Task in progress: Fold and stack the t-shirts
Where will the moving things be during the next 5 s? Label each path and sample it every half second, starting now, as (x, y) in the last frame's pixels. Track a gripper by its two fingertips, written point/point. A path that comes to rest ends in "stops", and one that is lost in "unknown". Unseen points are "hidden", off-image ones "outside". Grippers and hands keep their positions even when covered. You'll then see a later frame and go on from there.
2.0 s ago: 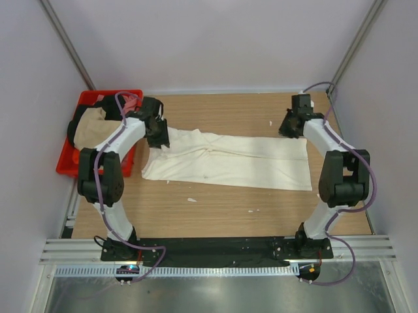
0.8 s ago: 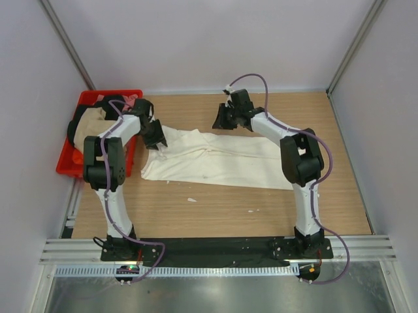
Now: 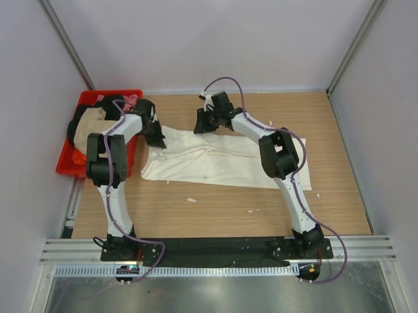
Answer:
robot's left gripper: (166, 147)/(166, 147) (166, 141)/(166, 141) (167, 144)/(167, 144) (165, 150)/(166, 150) (160, 167)/(163, 167) (164, 162)/(168, 161) (159, 175)/(164, 174) (153, 148)/(162, 143) (160, 136)/(168, 131) (164, 136)/(164, 136) (161, 138)/(162, 137)
robot's right gripper: (194, 133)/(198, 132) (195, 135)/(196, 135) (193, 133)/(194, 133) (199, 142)/(199, 142) (202, 159)/(203, 158) (213, 156)/(217, 155) (254, 161)/(258, 162) (270, 159)/(274, 159) (286, 133)/(290, 135) (300, 140)/(303, 141) (300, 135)/(303, 138)

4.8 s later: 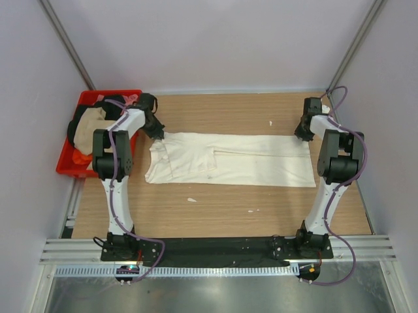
robot's left gripper: (162, 138)/(162, 138) (152, 134)/(158, 130) (167, 163)/(173, 160) (171, 172)/(177, 169) (174, 172)/(177, 171) (176, 169)/(176, 169) (175, 166)/(175, 166) (173, 174)/(175, 173) (174, 147)/(181, 145) (167, 142)/(173, 140) (170, 134)/(177, 131)
robot's right gripper: (300, 138)/(304, 140) (293, 132)/(298, 134) (229, 141)/(235, 142) (213, 160)/(219, 160) (213, 165)/(218, 165) (215, 165)/(215, 165) (215, 162)/(215, 162) (217, 166)/(220, 166) (235, 145)/(238, 146) (267, 140)/(270, 141) (283, 139)/(285, 140)

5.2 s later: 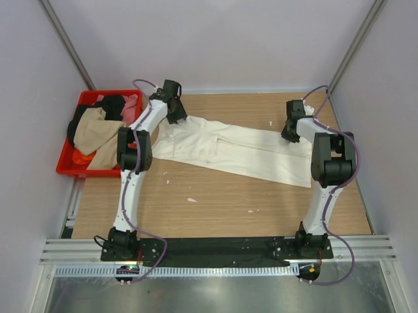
cream white t-shirt: (231, 149) (231, 149) (231, 149) (232, 143) (234, 140) (234, 140) (232, 144) (225, 154) (205, 173) (205, 173) (207, 170)
robot's left gripper: (179, 122)/(185, 119) (171, 123)/(177, 120) (166, 152)/(167, 151) (169, 134)/(170, 133) (176, 128)/(179, 126) (225, 140)/(225, 140) (238, 157)/(238, 157) (216, 169)/(216, 169) (179, 171)/(180, 171) (189, 126)/(189, 126) (196, 127)/(197, 127)
robot's right gripper: (288, 139)/(291, 140) (291, 139)/(293, 140) (295, 162)/(297, 164) (299, 153)/(302, 155) (302, 127)/(306, 130) (298, 132)/(302, 135) (294, 138)/(297, 140) (293, 139)/(296, 141) (275, 145)/(279, 147) (262, 147)/(266, 148) (258, 138)/(262, 140)

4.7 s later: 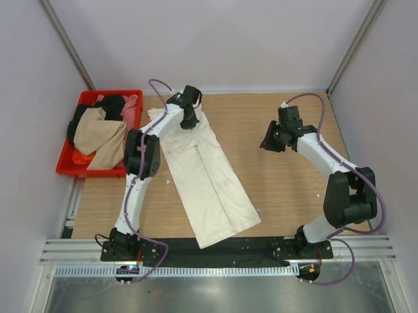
cream white t-shirt: (205, 173) (208, 168) (213, 164) (212, 166) (210, 167) (206, 169) (202, 170) stops
robot's left gripper: (191, 128)/(191, 128) (201, 123)/(202, 123) (213, 124)/(215, 123) (204, 139)/(206, 139) (196, 189)/(197, 189) (172, 185)/(175, 184) (211, 190)/(214, 190) (224, 204)/(227, 205) stops
robot's right gripper: (261, 146)/(265, 148) (259, 138)/(263, 139) (260, 139)/(264, 140) (265, 144)/(269, 146) (266, 146)/(271, 147) (260, 136)/(266, 139) (239, 114)/(245, 118) (229, 104)/(234, 108) (227, 101)/(229, 103) (228, 100)/(228, 101) (228, 96)/(228, 96)

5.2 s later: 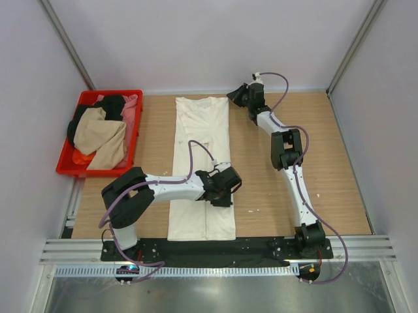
robot's left gripper: (226, 205)/(228, 205) (222, 198)/(231, 200) (169, 180)/(182, 177) (164, 215)/(177, 210) (166, 223)/(176, 219) (166, 231)/(176, 228) (168, 236)/(175, 233) (166, 236)/(175, 233) (170, 237)/(174, 235) (167, 238)/(172, 237) (168, 239)/(170, 239)
robot's right gripper: (228, 95)/(228, 95) (234, 96)/(238, 99) (229, 140)/(237, 143) (237, 212)/(245, 215) (228, 231)/(236, 233) (230, 232)/(239, 234) (230, 235)/(234, 236) (233, 236)/(234, 237) stops

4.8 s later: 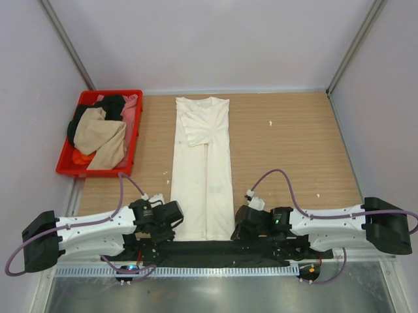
cream white t-shirt: (202, 170) (202, 170) (202, 169) (202, 162) (202, 153) (203, 146) (203, 142) (203, 139) (203, 136) stops
robot's left gripper: (167, 240)/(171, 238) (170, 234)/(170, 234) (174, 225)/(174, 225) (174, 211)/(174, 211) (179, 178)/(179, 178) (177, 154)/(177, 154) (177, 144)/(177, 144) (177, 142)/(177, 142) (177, 137)/(177, 137) (165, 134)/(175, 128) (171, 172)/(181, 167)
robot's right gripper: (232, 238)/(234, 239) (233, 238)/(233, 238) (228, 233)/(228, 233) (229, 212)/(230, 212) (225, 178)/(225, 178) (230, 155)/(230, 155) (227, 142)/(227, 142) (226, 138)/(227, 138) (227, 136)/(228, 137) (228, 129)/(235, 130) (229, 160)/(237, 161)

